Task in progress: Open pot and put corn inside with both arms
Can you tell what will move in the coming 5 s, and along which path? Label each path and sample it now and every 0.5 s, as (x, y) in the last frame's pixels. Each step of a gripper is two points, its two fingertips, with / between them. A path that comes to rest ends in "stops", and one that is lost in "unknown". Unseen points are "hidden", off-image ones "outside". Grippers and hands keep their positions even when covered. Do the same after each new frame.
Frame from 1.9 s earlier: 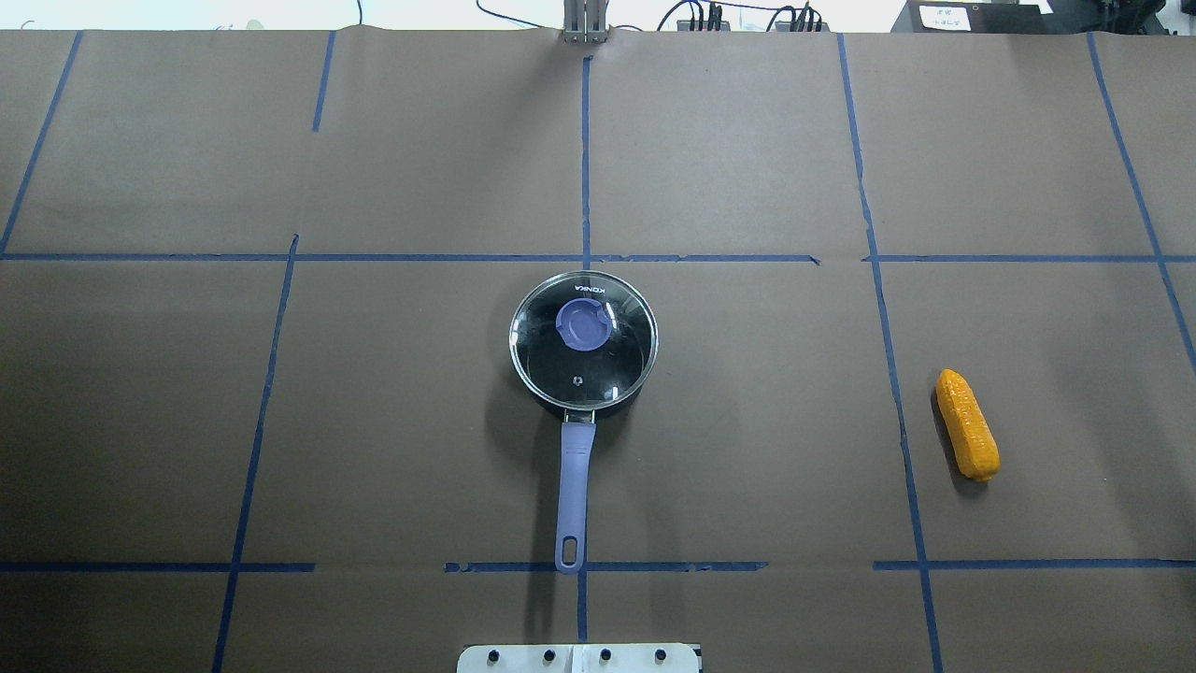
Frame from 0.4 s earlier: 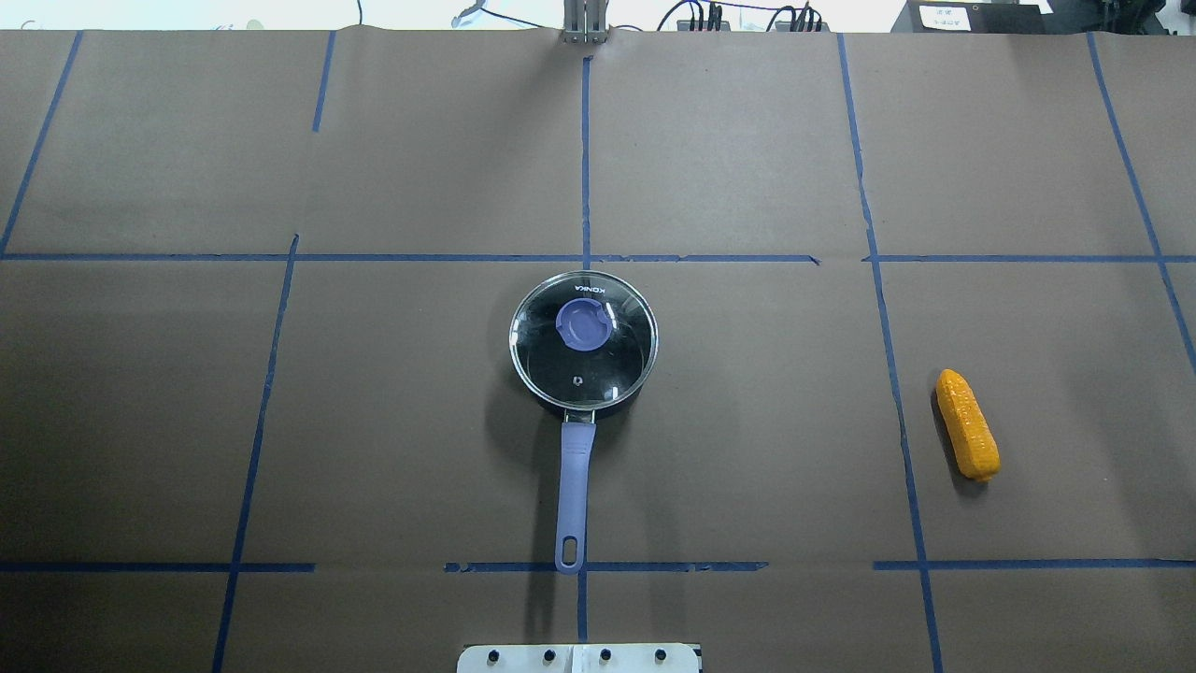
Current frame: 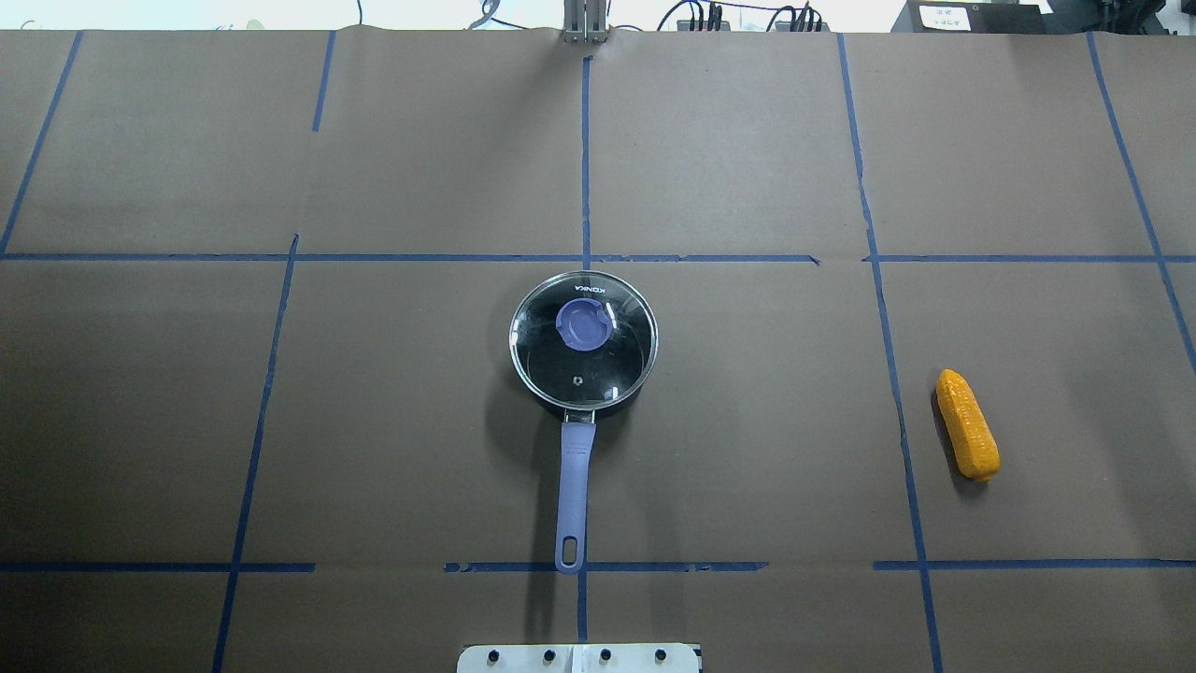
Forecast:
glass lid with purple knob: (583, 340) (583, 340) (583, 340) (583, 340) (583, 340) (583, 340) (583, 340) (585, 340) (588, 340) (552, 321) (421, 342)
robot's left gripper: outside outside (30, 307)/(107, 315) (370, 375)/(453, 375) (503, 342)/(584, 354) (520, 330)/(594, 355) (550, 318)/(623, 344) (552, 318)/(622, 343) (561, 324)/(611, 342) (533, 301)/(585, 318) (382, 321)/(430, 341)

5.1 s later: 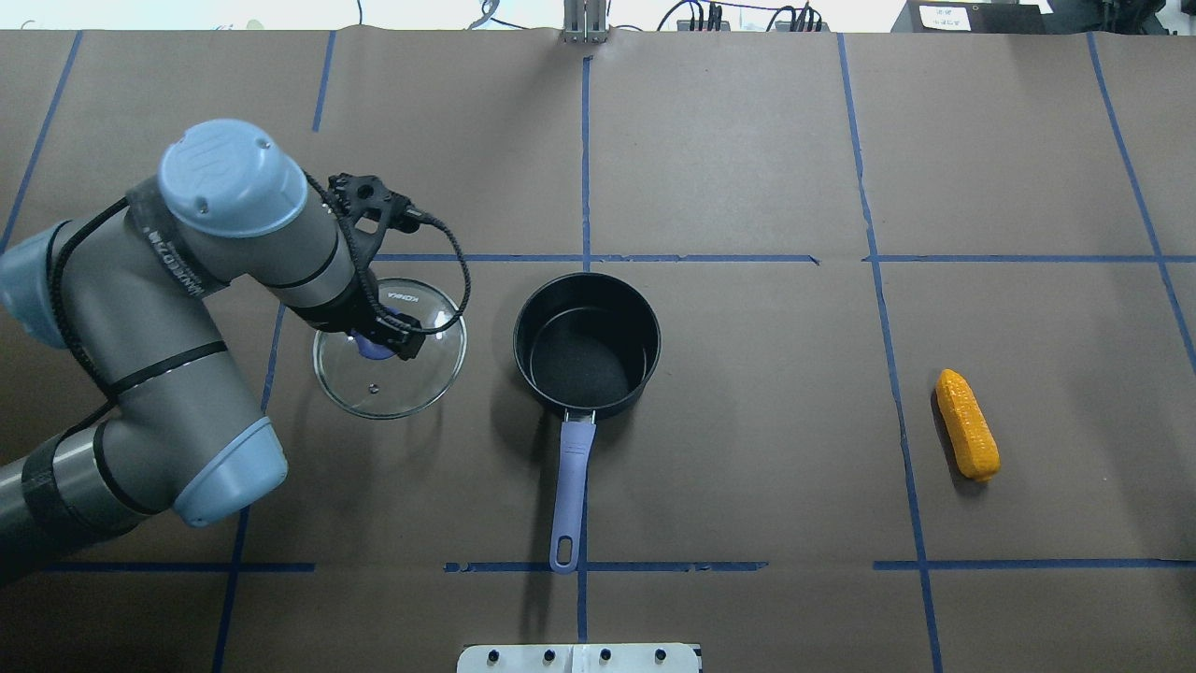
glass lid with purple knob: (389, 348) (353, 375) stops
yellow corn cob: (966, 424) (966, 424) (966, 424) (966, 424) (966, 424) (962, 423) (958, 422) (895, 402) (733, 352) (621, 363) (597, 362)
robot's left gripper: (362, 330)/(409, 350) (321, 359)/(366, 377) (311, 364)/(357, 381) (258, 341)/(325, 362) (185, 336)/(257, 352) (182, 335)/(254, 350) (181, 334)/(254, 349) (99, 316)/(175, 332) outside outside outside
robot's right gripper: outside outside outside (1085, 355)/(1150, 351) (957, 392)/(1022, 390) (932, 423)/(996, 418) (937, 430)/(982, 426) (891, 406)/(918, 404) (713, 355)/(743, 361) (592, 359)/(621, 369) (577, 358)/(606, 368)

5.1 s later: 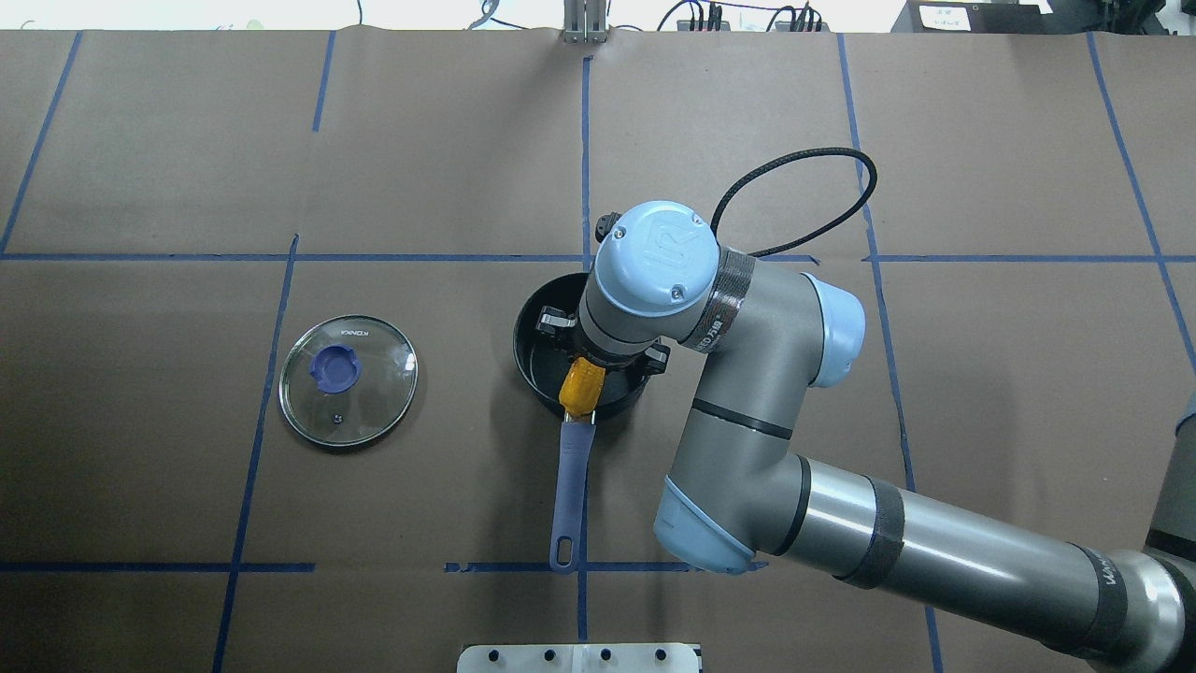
robot's right gripper: (575, 357)/(605, 367) (606, 331)/(665, 352) (858, 293)/(934, 313) (1170, 321)/outside outside outside stops

